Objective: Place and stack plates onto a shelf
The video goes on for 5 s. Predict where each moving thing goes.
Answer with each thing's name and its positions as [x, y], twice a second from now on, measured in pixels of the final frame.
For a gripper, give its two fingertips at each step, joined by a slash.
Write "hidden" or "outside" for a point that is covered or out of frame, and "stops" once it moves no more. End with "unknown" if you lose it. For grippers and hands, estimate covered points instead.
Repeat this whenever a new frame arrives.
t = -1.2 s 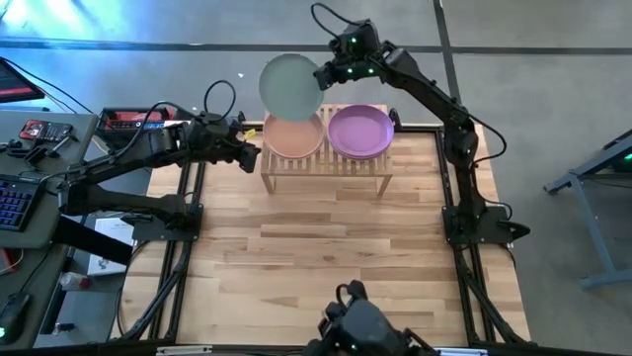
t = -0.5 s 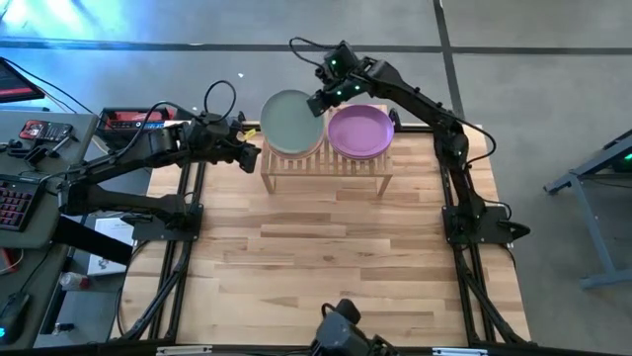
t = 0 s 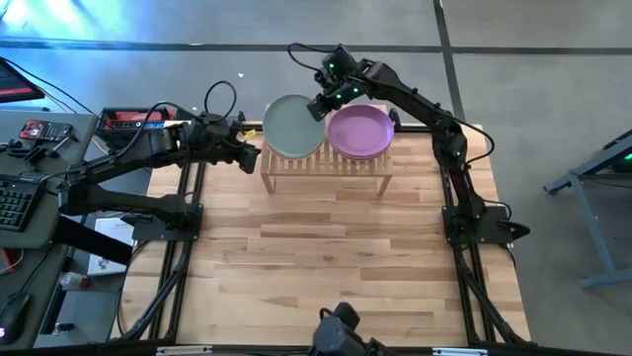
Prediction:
robot's left gripper: [255, 147]/[260, 150] [255, 147]/[260, 150] [252, 151]/[257, 154] [253, 154]/[258, 157] [256, 169]/[259, 175] [247, 190]/[247, 198] [250, 202]/[248, 210] [256, 215]/[254, 223] stops
robot's right gripper: [313, 109]/[313, 109] [311, 111]/[314, 109] [309, 113]/[313, 110] [298, 135]/[300, 131] [305, 141]/[306, 136] [304, 148]/[307, 142] [301, 160]/[304, 154] [301, 163]/[304, 158] [301, 164]/[304, 159] [344, 148]/[345, 141] [456, 126]/[458, 119]

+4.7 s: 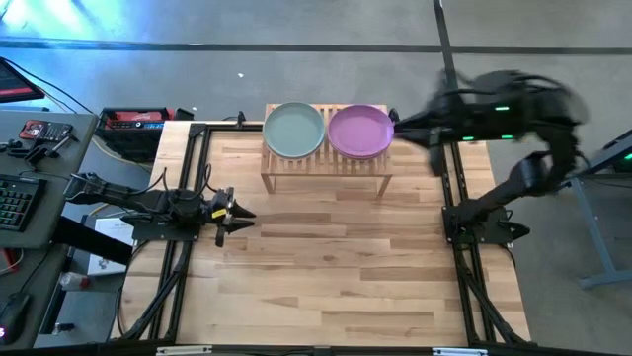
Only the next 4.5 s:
robot's right gripper: [387, 136]/[388, 128] [467, 138]/[468, 132] [415, 185]/[415, 180] [398, 203]/[397, 198] [400, 209]/[399, 204] stops

